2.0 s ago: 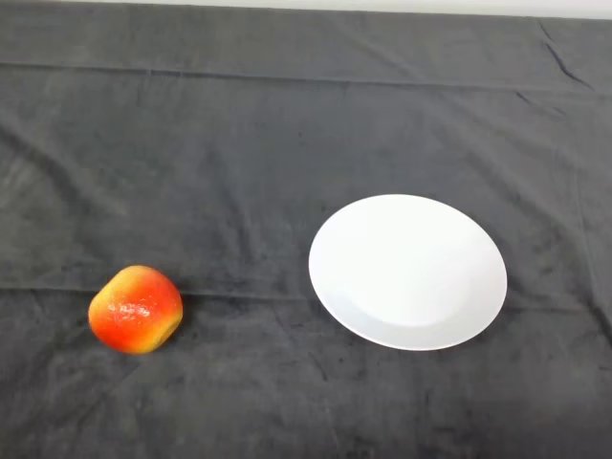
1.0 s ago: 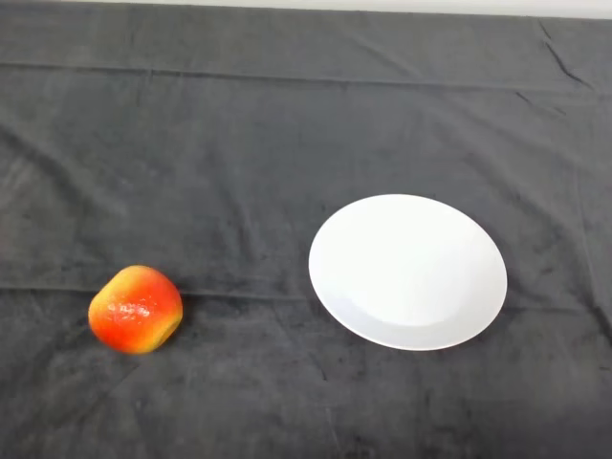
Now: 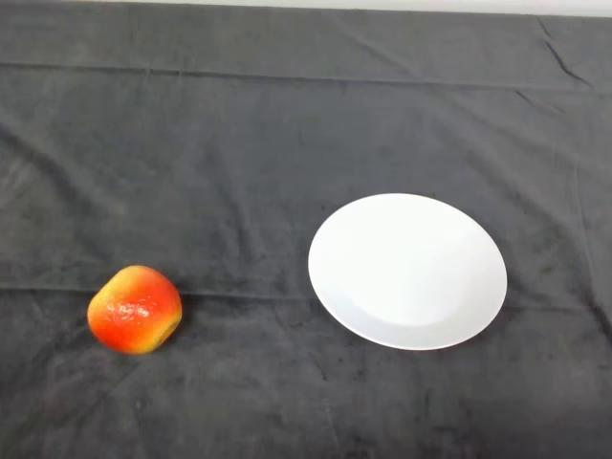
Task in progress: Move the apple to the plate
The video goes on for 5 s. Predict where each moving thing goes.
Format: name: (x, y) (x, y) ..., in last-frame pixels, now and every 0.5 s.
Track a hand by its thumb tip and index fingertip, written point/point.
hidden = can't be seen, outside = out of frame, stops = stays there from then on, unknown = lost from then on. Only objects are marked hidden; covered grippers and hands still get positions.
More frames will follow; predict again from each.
red and yellow apple: (135, 310) (135, 310) (142, 305) (151, 300) (158, 297) (198, 290) (221, 286) (256, 231) (308, 228) (365, 253) (402, 268)
black robot hand: outside outside (111, 341)/(0, 215) (169, 360)/(5, 204) (229, 351)/(100, 194) (259, 336)/(192, 208) (264, 320)/(235, 230) (299, 274)/(279, 169) (346, 274)/(336, 165) (392, 301)/(397, 199) (423, 317)/(437, 219)

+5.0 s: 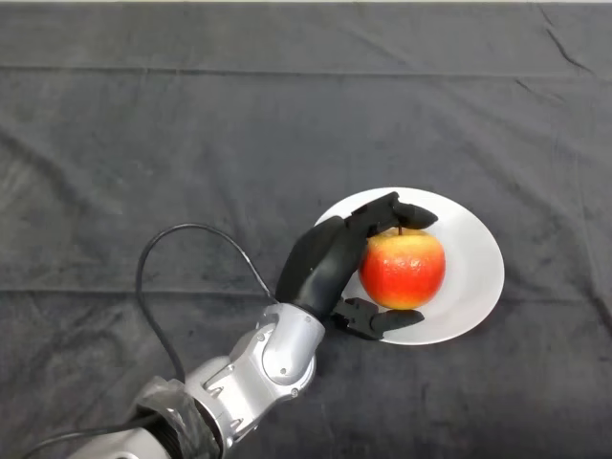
red and yellow apple: (402, 268) (416, 279) (403, 239) (380, 268) (401, 288) (392, 292) stops
black robot hand: (423, 317)/(437, 219) (434, 329)/(452, 231) (430, 332)/(415, 154) (430, 329)/(427, 94) (299, 319)/(241, 88) (134, 302)/(0, 124) outside outside outside outside outside

